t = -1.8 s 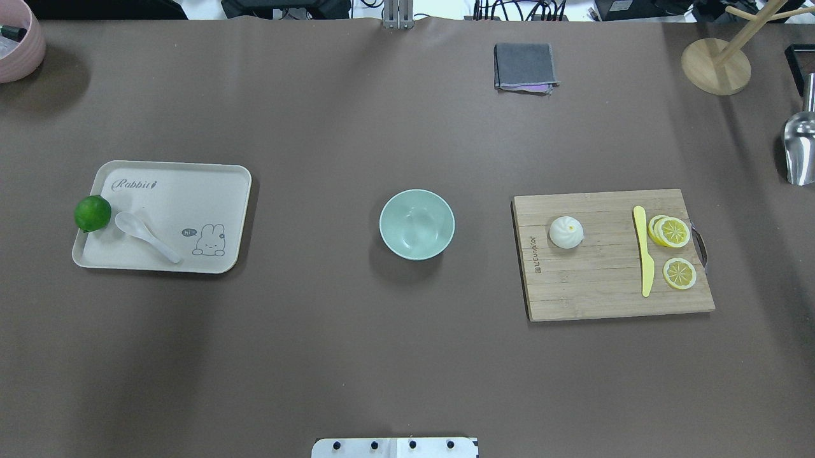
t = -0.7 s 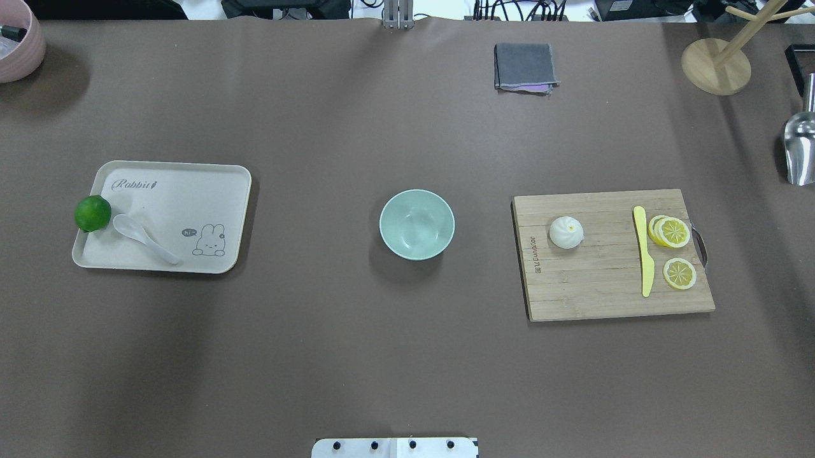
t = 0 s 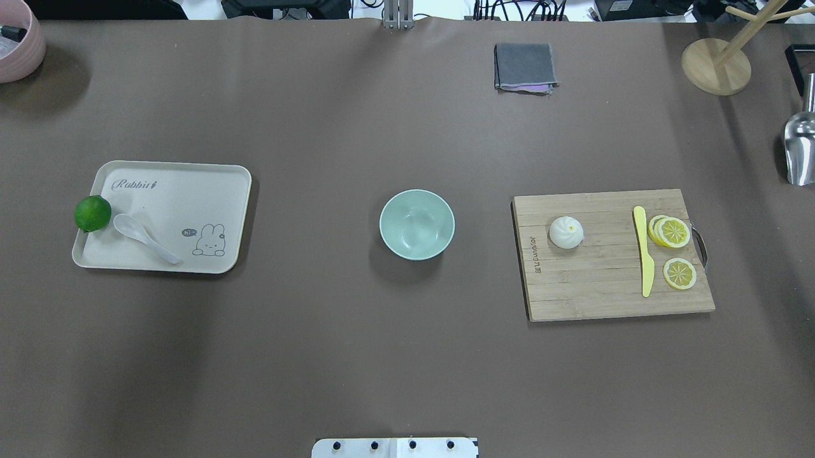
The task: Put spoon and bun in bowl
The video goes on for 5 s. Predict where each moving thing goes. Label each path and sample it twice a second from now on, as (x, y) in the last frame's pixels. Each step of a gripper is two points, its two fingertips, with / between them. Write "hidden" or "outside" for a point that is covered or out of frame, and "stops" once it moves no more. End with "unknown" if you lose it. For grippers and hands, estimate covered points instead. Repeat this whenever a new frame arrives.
robot's left gripper: outside outside outside outside (67, 138)/(105, 129) (113, 153)/(159, 142) (114, 195)/(162, 183) (134, 229)/(181, 221) (140, 233)/(177, 228) stops

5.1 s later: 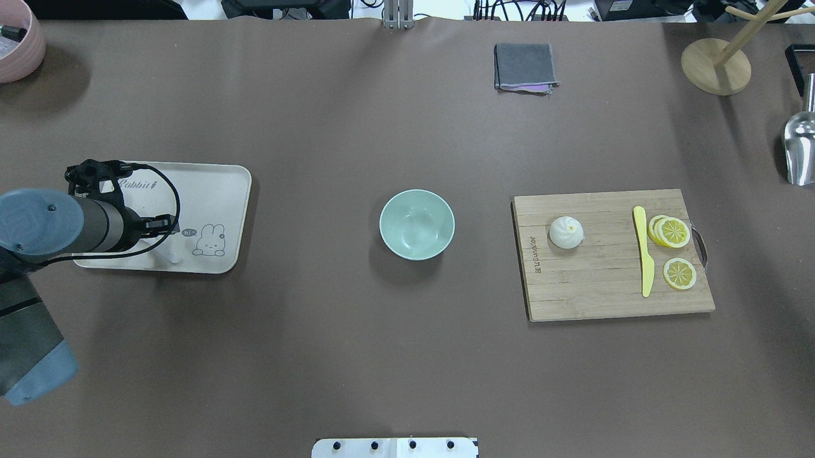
white spoon: (144, 235) (144, 235) (147, 232) (151, 228) (186, 200) (241, 184) (299, 195) (356, 206) (400, 221) (415, 233) (414, 233)
robot's left gripper: (138, 236)/(174, 230) (137, 239)/(174, 234) (142, 246)/(176, 241) (153, 247)/(164, 245) (168, 227)/(178, 226) (271, 175)/(281, 173) (337, 196)/(347, 195) (372, 220)/(382, 219) (401, 241)/(411, 241) (415, 253)/(425, 253) (413, 252)/(423, 252)
robot's right gripper: outside outside outside outside outside outside (706, 145)/(757, 149) (619, 185)/(670, 188) (586, 210)/(636, 210) (563, 214)/(611, 212) (551, 220)/(598, 216)

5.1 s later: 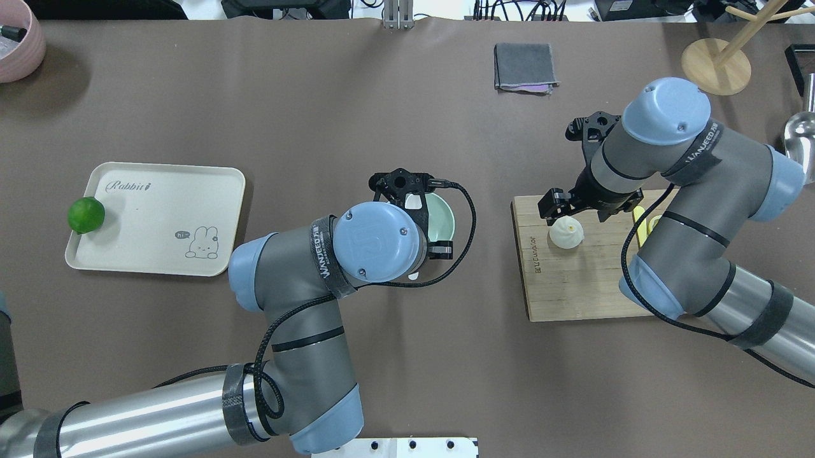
white bun: (567, 232) (566, 232) (562, 230) (545, 221) (506, 200) (454, 205) (424, 208) stops
robot's left gripper: (413, 252)/(423, 252) (410, 246)/(423, 246) (388, 233)/(437, 233) (367, 216)/(419, 219) (223, 154)/(272, 172) (89, 99)/(140, 123) (44, 86)/(96, 110) (35, 94)/(85, 119) (9, 117)/(60, 140) outside outside
robot's right gripper: (550, 221)/(598, 217) (547, 227)/(593, 222) (545, 231)/(578, 231) (544, 220)/(555, 220) (508, 188)/(515, 188) (451, 190)/(456, 191) (420, 209)/(432, 210) (385, 196)/(433, 203) (463, 177)/(519, 177) (689, 146)/(751, 132) outside

